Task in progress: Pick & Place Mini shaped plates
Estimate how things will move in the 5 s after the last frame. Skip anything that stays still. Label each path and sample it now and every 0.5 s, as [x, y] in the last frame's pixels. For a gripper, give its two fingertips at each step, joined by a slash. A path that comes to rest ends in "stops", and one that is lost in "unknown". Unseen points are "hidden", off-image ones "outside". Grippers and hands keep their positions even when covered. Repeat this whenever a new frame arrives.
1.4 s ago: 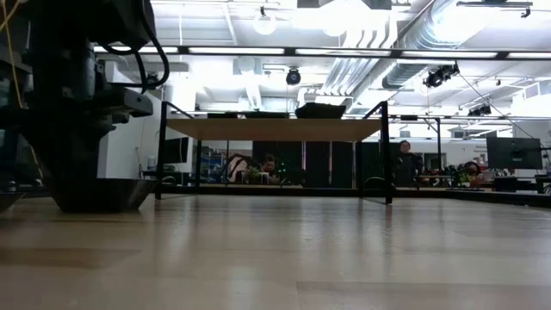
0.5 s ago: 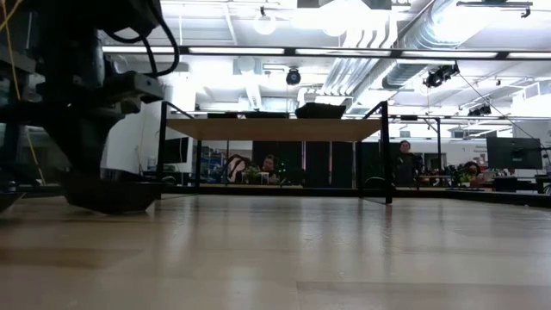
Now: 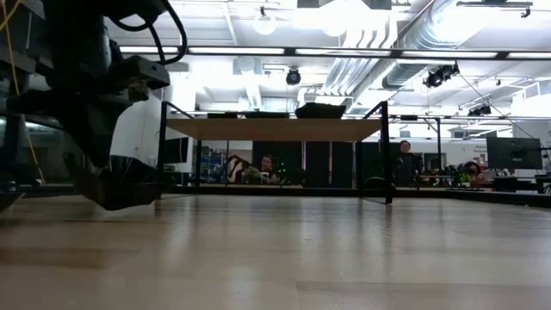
black hexagonal mini plate: [117, 183] [147, 149] [176, 115] [206, 81] [221, 50] [237, 19] [247, 0] [249, 1] [251, 3] stops
robot's left gripper: [106, 163]/[106, 163] [136, 136]/[136, 136] [172, 98]/[172, 98] [189, 76]/[189, 76] [227, 7]/[227, 7] outside outside outside stops
robot's right gripper: outside outside outside outside [396, 2]/[411, 15] outside outside outside outside/[292, 6] outside/[284, 12] [276, 3]/[277, 4]

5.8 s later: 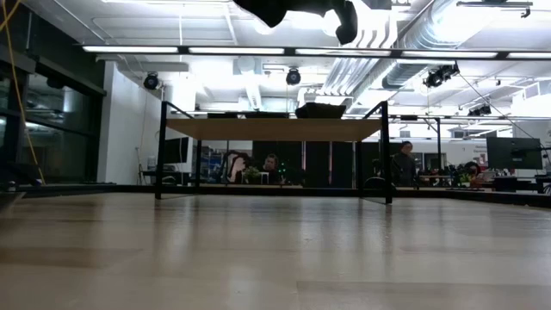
black hexagonal mini plate: [261, 4] [280, 19] [310, 38] [325, 47] [319, 71] [315, 84] [319, 99] [319, 105] [319, 110] stops
robot's left gripper: outside outside outside outside [170, 6]/outside [159, 27]/[164, 15] [152, 31]/[156, 17] [150, 31]/[154, 17] [149, 32]/[153, 18] [147, 32]/[151, 16] [137, 45]/[140, 28]
robot's right gripper: [276, 3]/[276, 3] [292, 21]/[292, 21] [321, 43]/[321, 43] [329, 55]/[329, 55] [323, 78]/[323, 78] [320, 93]/[320, 93] [322, 105]/[322, 105] [324, 108]/[324, 108] [324, 108]/[328, 112] [325, 96]/[332, 102] [339, 48]/[346, 56]

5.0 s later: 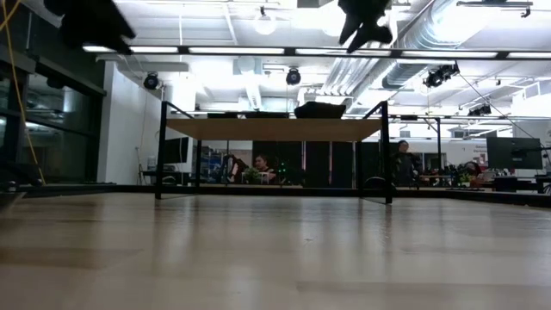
black shallow square mini plate: hidden hidden hidden hidden hidden hidden hidden [43, 101] [121, 82] [215, 65] [271, 55]
robot's left gripper: [137, 45]/[140, 28] [78, 95]/[80, 79] outside/[2, 120] outside outside outside outside outside [140, 32]/[140, 32] [239, 45]/[239, 45] [265, 63]/[265, 63]
robot's right gripper: [339, 48]/[346, 56] [360, 38]/[367, 44] [370, 35]/[375, 44] outside/[380, 12] outside/[381, 6] outside/[380, 4] outside/[380, 3] outside outside outside outside

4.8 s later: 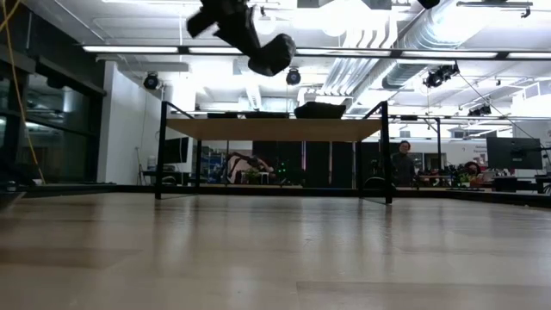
black shallow square mini plate: [272, 55] [270, 54] [265, 81] [268, 99] [266, 102] [259, 99] [258, 97] [258, 96] [258, 101] [257, 108] [257, 115]
robot's left gripper: [261, 58]/[261, 58] [272, 49]/[272, 49] [268, 68]/[268, 68] [277, 83]/[277, 83] [274, 91]/[274, 91] [269, 89]/[269, 89] [267, 84]/[267, 84] [267, 84]/[267, 84] [267, 85]/[267, 85] [265, 86]/[266, 86] [263, 87]/[268, 86]
robot's right gripper: outside outside outside outside outside outside/[380, 3] stops

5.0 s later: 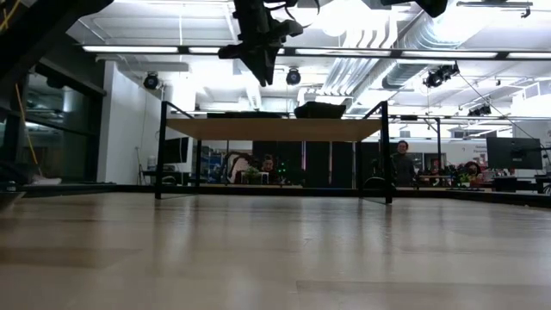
robot's left gripper: [263, 87]/[268, 86] [263, 83]/[268, 82] [250, 50]/[254, 48] [243, 38]/[248, 36] [211, 53]/[217, 49] [103, 92]/[113, 88] outside outside outside outside outside
robot's right gripper: outside/[381, 3] outside/[384, 8] outside/[393, 4] outside/[414, 3] outside/[417, 3] stops

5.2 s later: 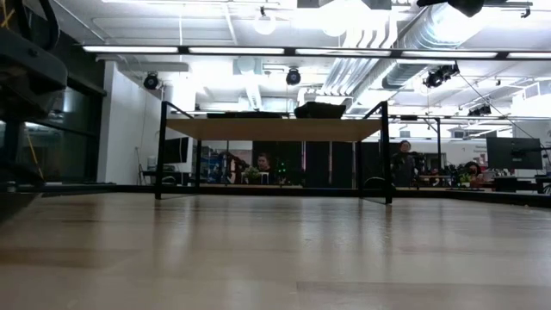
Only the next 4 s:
black rounded mini plate: [2, 207] [67, 129] [202, 15] [257, 0] [261, 0] [262, 0] [262, 0] [265, 0] [276, 3]
robot's left gripper: outside [5, 118]/[5, 118] [173, 20]/[173, 20] outside outside outside outside outside outside
robot's right gripper: outside/[418, 5] outside outside outside outside outside outside outside [292, 9]/[292, 9]

